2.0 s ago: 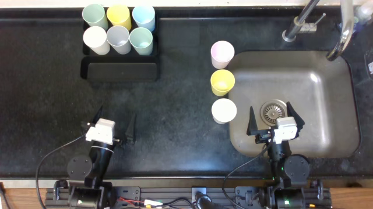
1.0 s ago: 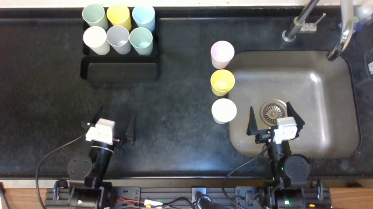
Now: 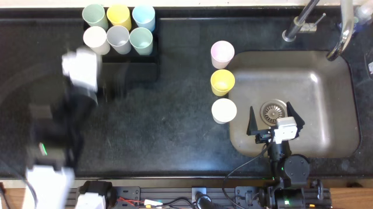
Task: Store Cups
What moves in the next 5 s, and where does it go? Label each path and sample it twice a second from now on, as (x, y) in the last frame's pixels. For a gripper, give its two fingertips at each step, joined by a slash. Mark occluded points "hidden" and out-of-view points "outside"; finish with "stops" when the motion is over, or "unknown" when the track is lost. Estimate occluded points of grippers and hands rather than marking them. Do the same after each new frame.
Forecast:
pink cup: (222, 55) (222, 55) (222, 55) (222, 55) (217, 53) (209, 43) (89, 38) (94, 58) (87, 63) (90, 64) (91, 63)
robot's left gripper: (90, 43)/(126, 54) outside/(211, 1) (195, 41)/(223, 32) (192, 53)/(218, 45) (204, 53)/(206, 52) (194, 39)/(194, 39) (79, 48)/(79, 48) (81, 67)/(81, 67) (75, 70)/(75, 69) (79, 70)/(79, 70) (80, 70)/(80, 69)

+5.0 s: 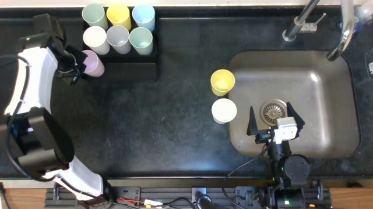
yellow cup: (223, 82) (223, 82) (223, 82) (223, 82) (221, 82) (214, 81) (184, 70) (125, 61) (115, 61) (118, 64) (119, 66)
robot's left gripper: (80, 70)/(80, 69) (76, 80)/(90, 56) (171, 57)/(199, 46) (194, 83)/(220, 72) (195, 93)/(221, 81) (206, 84)/(206, 84) (173, 68)/(173, 68) (107, 69)/(108, 69) (106, 67)/(106, 66) (109, 70)/(109, 70) (110, 73)/(111, 72)

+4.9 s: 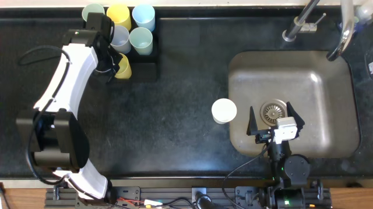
robot's left gripper: (110, 72)/(110, 72) (103, 84)/(116, 61) (64, 128)/(82, 96) (91, 105)/(123, 109) (95, 103)/(128, 109) stops
robot's right gripper: (254, 108)/(288, 103) (254, 108)/(288, 103) (254, 108)/(288, 103) (254, 108)/(288, 103) (254, 108)/(288, 103) (254, 108)/(288, 103) (254, 108)/(288, 103) (252, 110)/(285, 105) (264, 105)/(306, 96) (254, 115)/(289, 108) (242, 111)/(272, 99)

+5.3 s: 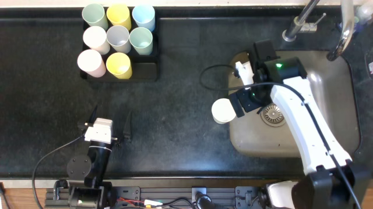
white cup: (224, 111) (224, 111) (199, 89) (174, 68) (153, 57) (145, 60) (145, 62) stops
robot's right gripper: (238, 111)/(265, 97) (231, 110)/(255, 96) (239, 104)/(240, 103) (222, 78)/(222, 78) (158, 49)/(158, 49) (156, 54)/(156, 54) (156, 57)/(156, 57) (159, 57)/(159, 57) (160, 61)/(160, 61) (150, 70)/(169, 51) (167, 40)/(192, 23)

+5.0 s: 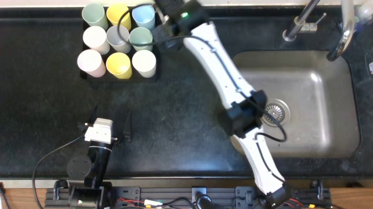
robot's right gripper: (167, 40)/(192, 23) (284, 72)/(331, 72) (280, 113)/(317, 120) (270, 122)/(303, 128) (268, 121)/(300, 127) (267, 121)/(300, 126) (267, 107)/(300, 110) (257, 106)/(291, 105) stops

